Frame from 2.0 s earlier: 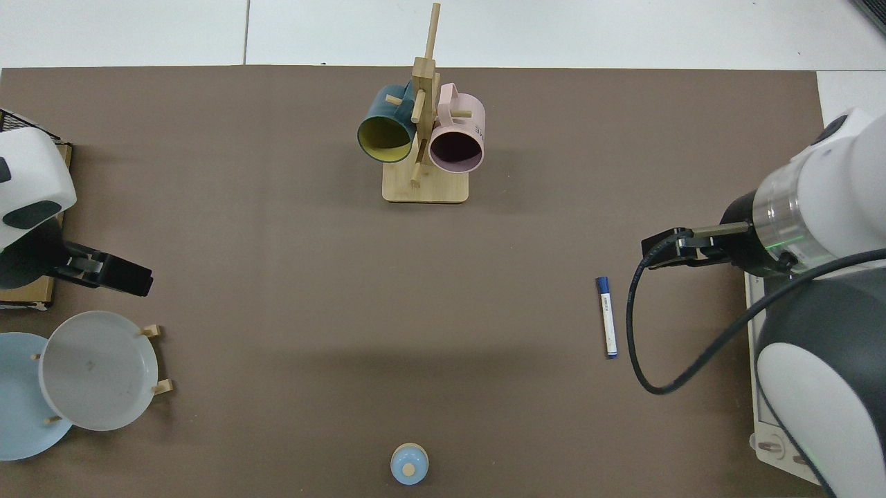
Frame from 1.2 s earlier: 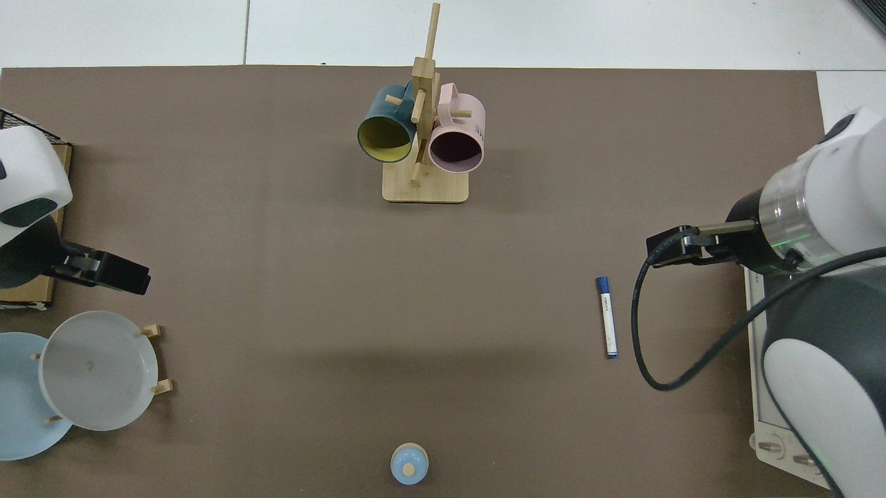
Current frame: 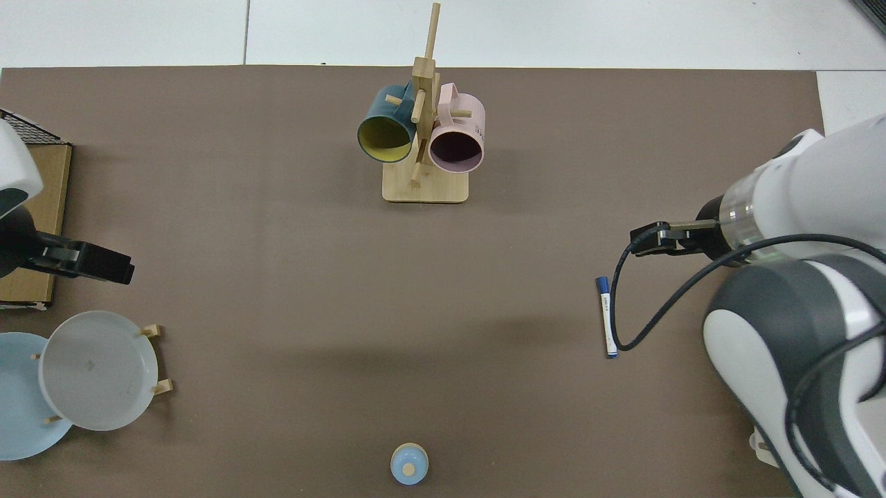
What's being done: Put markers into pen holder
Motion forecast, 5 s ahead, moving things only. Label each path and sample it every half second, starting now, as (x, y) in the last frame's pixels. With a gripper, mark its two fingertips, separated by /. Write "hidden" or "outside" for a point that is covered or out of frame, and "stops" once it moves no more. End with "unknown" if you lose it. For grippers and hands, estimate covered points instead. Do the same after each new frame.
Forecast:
white marker with blue cap: (606, 317) (606, 317) (606, 317) (606, 317) (606, 317) (606, 317) (605, 317) (606, 317) (639, 326) (661, 340) (600, 357)
robot's right gripper: (708, 250)/(641, 250) (660, 276)/(606, 276) (639, 281)/(590, 281) (629, 283)/(583, 283) (626, 287)/(582, 287) (614, 288)/(590, 288) (606, 288)/(597, 288) (607, 287)/(597, 287) (632, 288)/(621, 288) (676, 299)/(662, 298) (627, 323)/(614, 316)

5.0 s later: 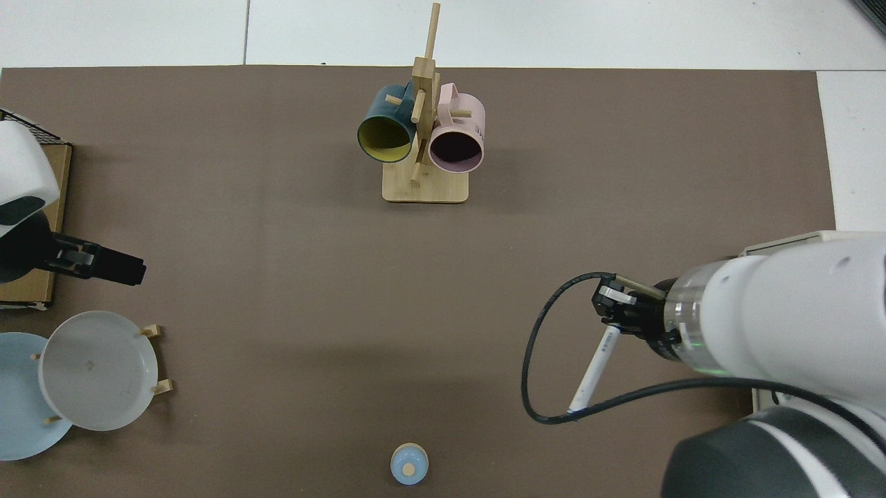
white marker with blue cap: (599, 357) (501, 359) (414, 327) (363, 300) (353, 298) (351, 294) (350, 296) (349, 299) (338, 295) (286, 279) (192, 263)
robot's left gripper: (139, 276)/(64, 260) (111, 282)/(65, 245) (105, 298)/(78, 245) (209, 327)/(192, 273) (344, 340)/(322, 288) (356, 327)/(339, 289) (356, 322)/(342, 290) (347, 309)/(342, 296) (335, 307)/(329, 295) (283, 294)/(277, 282) (185, 281)/(176, 270)
robot's right gripper: (626, 323)/(613, 316) (532, 338)/(523, 327) (455, 322)/(450, 308) (403, 299)/(400, 285) (402, 297)/(400, 283) (400, 293)/(397, 279) (401, 293)/(398, 279) (400, 293)/(397, 280) (422, 290)/(414, 260) (528, 295)/(481, 247) (620, 277)/(556, 256)

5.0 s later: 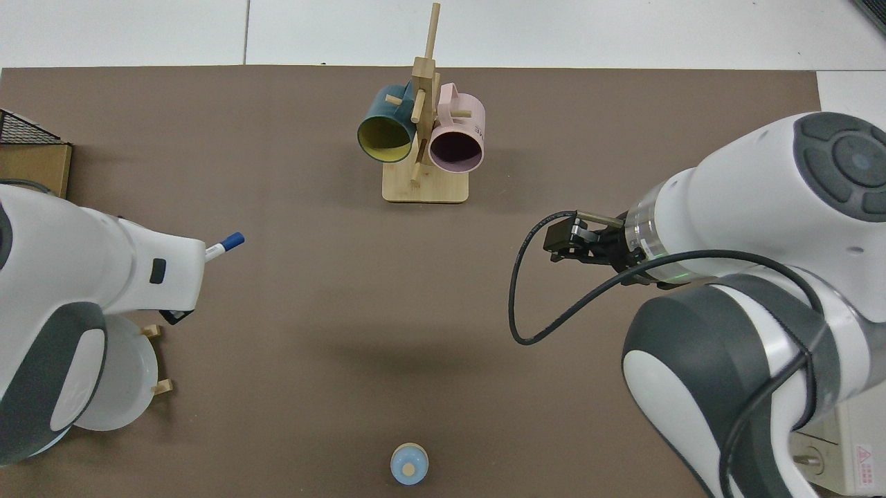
white marker with blue cap: (191, 263) (83, 241) hidden hidden hidden hidden hidden hidden hidden hidden hidden
robot's left gripper: (183, 280)/(174, 270) (50, 258)/(40, 246) outside outside outside outside outside outside outside outside outside
robot's right gripper: (621, 277)/(556, 256) (663, 258)/(595, 249) (709, 245)/(636, 244) (725, 250)/(651, 250) (747, 247)/(673, 243) stops

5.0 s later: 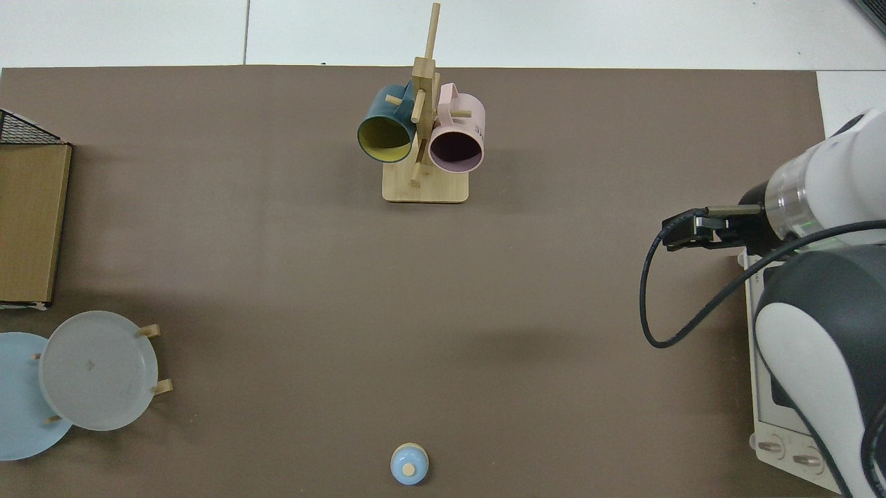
robot's left gripper: outside outside outside outside outside outside (14, 298)/outside (128, 278)/(56, 253) (123, 255)/(50, 234) (108, 270)/(33, 250) (108, 274)/(33, 254)

